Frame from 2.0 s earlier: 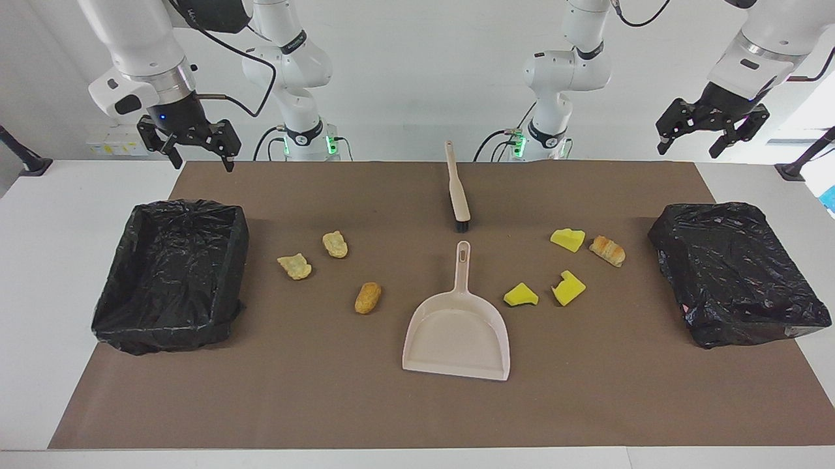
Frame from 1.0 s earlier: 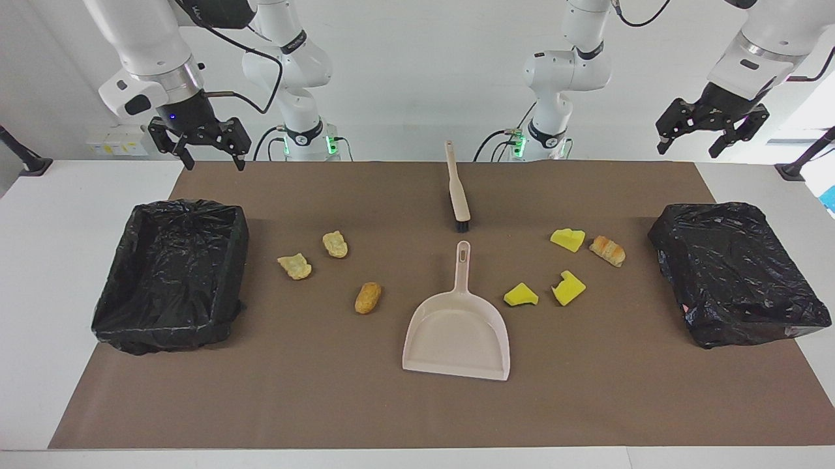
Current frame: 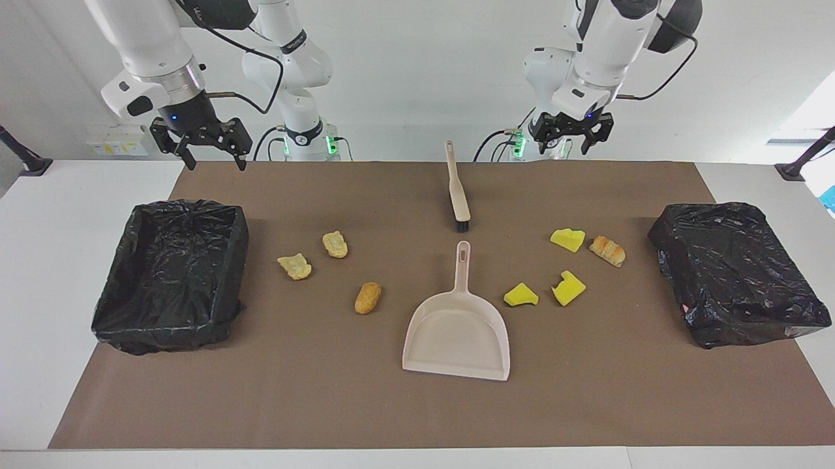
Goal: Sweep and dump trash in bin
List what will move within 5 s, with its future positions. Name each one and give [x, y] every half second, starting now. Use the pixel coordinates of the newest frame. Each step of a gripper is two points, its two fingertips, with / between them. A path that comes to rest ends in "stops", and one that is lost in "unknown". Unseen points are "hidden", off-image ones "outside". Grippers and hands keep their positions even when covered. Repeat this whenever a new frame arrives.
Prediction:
beige hand brush: [458, 189] [458, 189] [458, 189] [458, 189] [458, 189] [475, 195] [502, 205] [545, 214] [593, 223] [624, 219] [606, 221]
robot's left gripper: [534, 154]/[572, 154] [482, 159]/[515, 159] [449, 162]/[480, 162] [439, 170]/[466, 170] [446, 174]/[459, 174] [451, 176]/[459, 175] [490, 185]/[499, 183] [553, 202]/[561, 199] [608, 201]/[616, 199] [604, 199]/[613, 197] [574, 209]/[582, 206]
robot's right gripper: [195, 167]/[242, 168] [203, 168]/[249, 169] [209, 166]/[253, 167] [212, 165]/[255, 166] [214, 164]/[258, 165] [225, 171]/[269, 170] [278, 197]/[321, 197] [364, 228]/[402, 231] [413, 246]/[450, 250] [436, 261]/[469, 264] [445, 266]/[467, 268]

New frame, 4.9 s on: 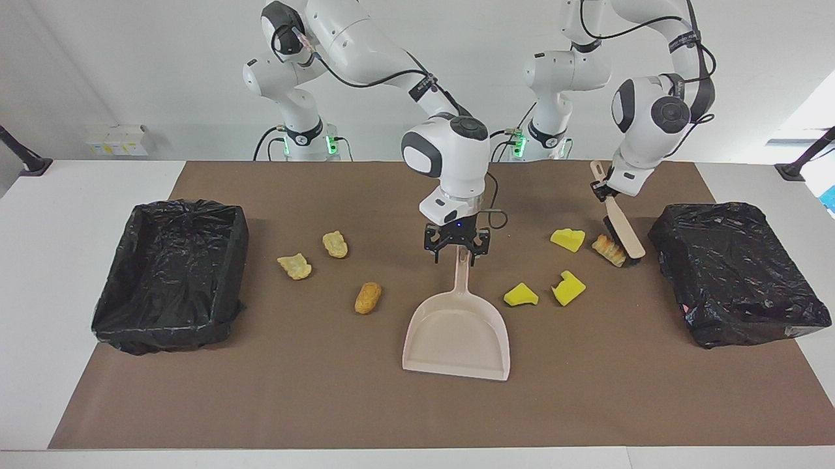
beige dustpan: [457, 318] [454, 318] [451, 320] [448, 275] [437, 259] [424, 260] [427, 263] [442, 270] [447, 271] [447, 271] [453, 257]
beige hand brush: [618, 219] [571, 228] [569, 231] [604, 253] [615, 263] [599, 260] [582, 259] [529, 255] [507, 246] [514, 228] [565, 203]
yellow-green sponge piece: [568, 240] [547, 236] [547, 236] [547, 236] [547, 236] [547, 236] [545, 235] [537, 232] stops
yellow-green sponge piece: [521, 296] [521, 296] [521, 296] [521, 296] [521, 296] [521, 296] [516, 295] [489, 287] [455, 277] [454, 275] [458, 261]
yellow-green sponge piece: [568, 288] [566, 290] [565, 292] [565, 292] [565, 292] [565, 292] [556, 291] [509, 289] [472, 290] [475, 294] [479, 278]
striped bread roll: [607, 250] [555, 259] [553, 259] [553, 259] [553, 259] [553, 259] [546, 257] [513, 246] [504, 240] stops
robot's left gripper: [583, 208]/[591, 205] [554, 211]/[562, 209] [561, 217]/[570, 215] [593, 231]/[602, 231] [604, 241]/[614, 241] [591, 239]/[600, 239] [552, 238]/[561, 238] [509, 228]/[518, 230] [492, 217]/[501, 217] [534, 189]/[543, 185] [540, 189]/[547, 184]
robot's right gripper: [443, 265]/[470, 267] [449, 269]/[462, 270] [437, 265]/[450, 264] [409, 215]/[421, 211] [392, 222]/[398, 213] [380, 236]/[382, 225] [389, 253]/[390, 243] [402, 259]/[402, 248] [402, 260]/[403, 250] [404, 257]/[403, 247] [407, 250]/[406, 240]

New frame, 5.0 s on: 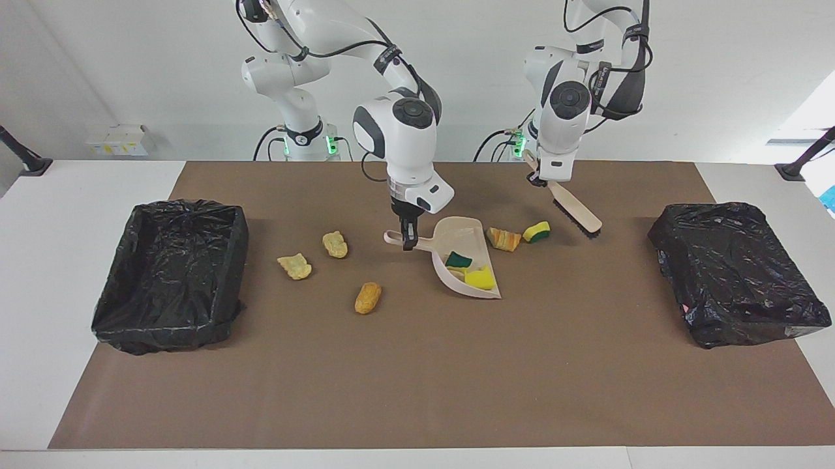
beige dustpan: [453, 257] [453, 257] [463, 258] [469, 261] [466, 266] [453, 267] [382, 260] [287, 261] [212, 249] [134, 237] [109, 238]
beige hand brush: [566, 202] [551, 210] [514, 222] [497, 216] [500, 201] [502, 195] [483, 189] [470, 182] [468, 184] stops
yellow-green sponge piece: [536, 232] [536, 232] [510, 251] [494, 258] [491, 258] [483, 258] [418, 249] [324, 252] [251, 242] [185, 234] [177, 253]
yellow-green sponge piece: [458, 261] [458, 261] [469, 263] [473, 266] [470, 272] [457, 272] [386, 266] [286, 266] [209, 255] [133, 240] [128, 247]
yellow-green sponge piece: [479, 278] [479, 278] [486, 279] [491, 281] [489, 287] [476, 289] [407, 282] [306, 283] [228, 270] [154, 259] [150, 274]
striped bread roll: [504, 240] [504, 240] [487, 239] [473, 242] [464, 249] [455, 248] [388, 239] [296, 240] [225, 229] [156, 217] [185, 243]
robot's left gripper: [540, 190]/[546, 184] [498, 211]/[505, 208] [477, 212]/[484, 210] [479, 196]/[487, 195] [488, 177]/[496, 175] [488, 174]/[497, 173] [468, 174]/[477, 174] [457, 164]/[465, 164] [458, 172]/[466, 171] [459, 173]/[467, 172] [461, 191]/[493, 191]
robot's right gripper: [407, 250]/[406, 240] [412, 250]/[412, 241] [420, 254]/[420, 245] [421, 255]/[421, 246] [415, 259]/[416, 249] [397, 254]/[399, 244] [320, 249]/[322, 238] [216, 248]/[222, 236] [125, 230]/[132, 219] [51, 204]/[60, 193] [31, 199]/[41, 187]

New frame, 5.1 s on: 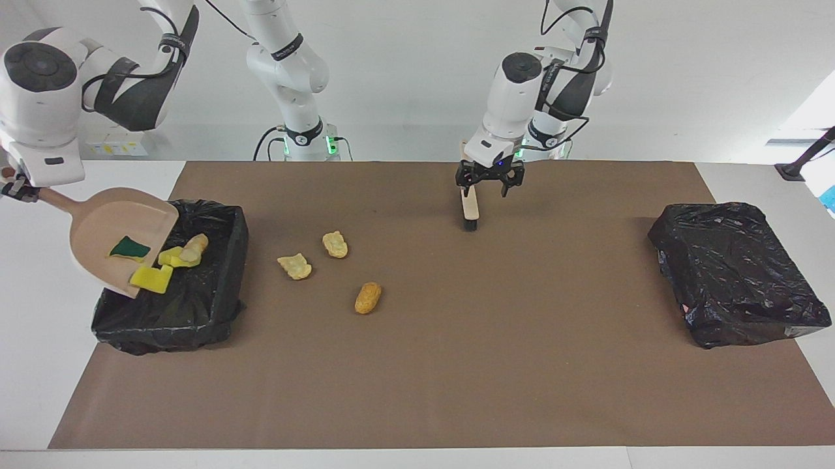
beige dustpan: [107, 238] [101, 224] [104, 218] [145, 228] [209, 248] [262, 276] [341, 291] [427, 299] [468, 311] [477, 316] [479, 317]
yellow-green sponge piece: [129, 249] [125, 239] [150, 247] [162, 259] stops
robot's left gripper: [469, 196]/[504, 196] [547, 177]/[589, 178] [604, 168]/[647, 168] [640, 151]/[688, 153] [640, 149]/[688, 151] [642, 149]/[690, 151] [642, 149]/[690, 151] [642, 149]/[690, 151] [641, 149]/[690, 151] [641, 149]/[690, 151] [630, 171]/[679, 174]
robot's right gripper: [31, 198]/[41, 186] [26, 186]/[35, 173] [23, 173]/[31, 160] [82, 188]/[91, 176] [143, 198]/[156, 189] [210, 216]/[224, 210] [302, 240]/[316, 236] [407, 242]/[420, 241] [466, 263]/[479, 264] [451, 272]/[483, 274] [437, 230]/[476, 233]

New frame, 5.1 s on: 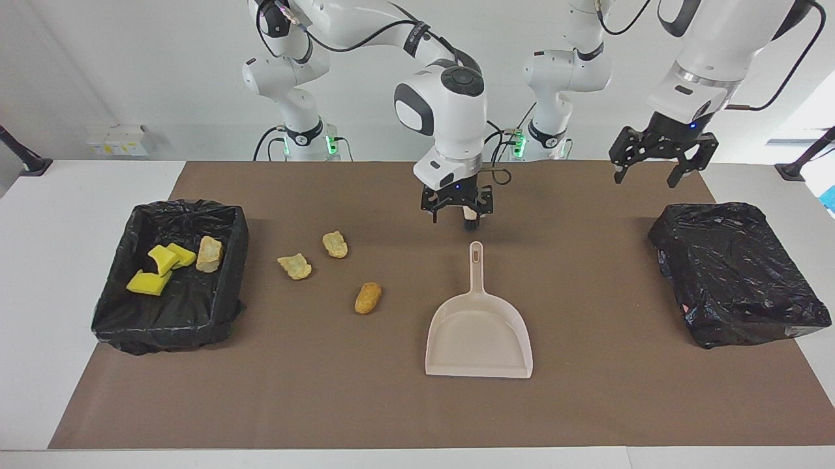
beige dustpan: [479, 317] [479, 317] [479, 317] [479, 317] [479, 317] [480, 318] [502, 306] [516, 286] [511, 272] [506, 261] [502, 251]
beige hand brush: [468, 189] [468, 189] [468, 189] [466, 188] [462, 188] [439, 188] [375, 198] [315, 211] [280, 222] [305, 223] [337, 223]
pale yellow food scrap: [335, 244] [335, 244] [335, 244] [335, 244] [335, 244] [335, 244] [335, 244] [335, 244] [335, 244] [345, 246] [356, 248]
robot's left gripper: [621, 181]/[670, 184] [553, 241]/[598, 244] [481, 271]/[519, 272] [471, 278]/[508, 277] [461, 284]/[495, 282] [472, 287]/[487, 286] [487, 269]/[500, 269] [533, 238]/[547, 243] [541, 230]/[552, 239] [530, 217]/[538, 226] [529, 215]/[537, 224]
robot's right gripper: [437, 222]/[475, 224] [443, 187]/[478, 189] [448, 161]/[479, 162] [452, 165]/[476, 166] [459, 168]/[468, 168] [440, 167]/[448, 169] [390, 171]/[398, 176] [330, 182]/[338, 187] [291, 194]/[300, 198] [304, 187]/[314, 188] [341, 193]/[349, 195]

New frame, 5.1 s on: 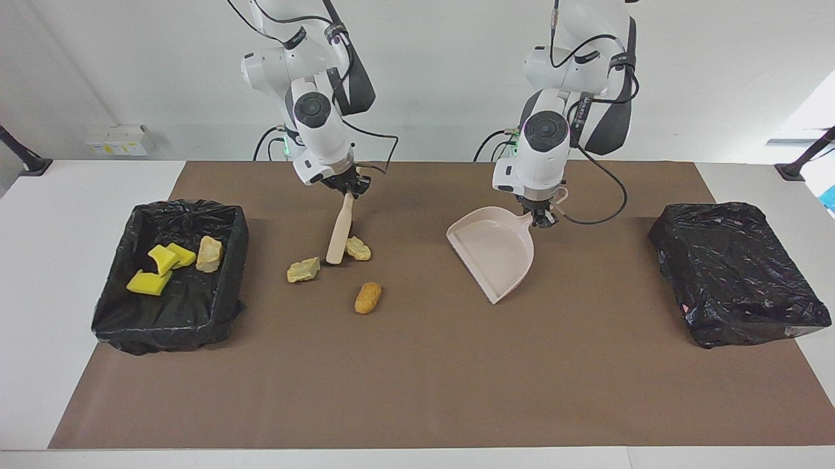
beige dustpan: [501, 249] [499, 251] [496, 255] [492, 258] [487, 261] [483, 260] [481, 259] [481, 259] [481, 259] [490, 254] [510, 243]
beige hand brush: [342, 223] [350, 234] [354, 243] [303, 244] [282, 242] [313, 258] [357, 268] [413, 252] [444, 235] [434, 220] [428, 191]
pale yellow food scrap: [303, 270] [303, 270] [303, 270] [303, 270] [307, 270] [330, 272] [373, 275] [427, 261] [457, 251] [460, 247] [477, 232]
pale yellow food scrap: [357, 249] [380, 257] [402, 266] [406, 267] [406, 267] [406, 267] [411, 266] [449, 255] [483, 247] [491, 244] [510, 232]
orange-brown nugget: [368, 297] [361, 302] [352, 308] [351, 305] [351, 306] [355, 307] [382, 304] [444, 288] [483, 274] [490, 269] [508, 258]
robot's left gripper: [528, 216]/[536, 225] [529, 223]/[535, 233] [524, 226]/[529, 236] [520, 231]/[526, 241] [515, 234]/[521, 243] [511, 233]/[517, 242] [511, 232]/[516, 241] [511, 231]/[517, 241] [511, 231]/[517, 241] [512, 232]/[517, 241] [543, 218]/[548, 228]
robot's right gripper: [347, 195]/[356, 196] [386, 208]/[395, 209] [380, 209]/[389, 211] [305, 211]/[315, 213] [282, 207]/[292, 209] [314, 230]/[324, 230] [346, 242]/[355, 242] [399, 226]/[408, 224] [440, 211]/[450, 209] [411, 189]/[421, 187] [416, 163]/[426, 162]

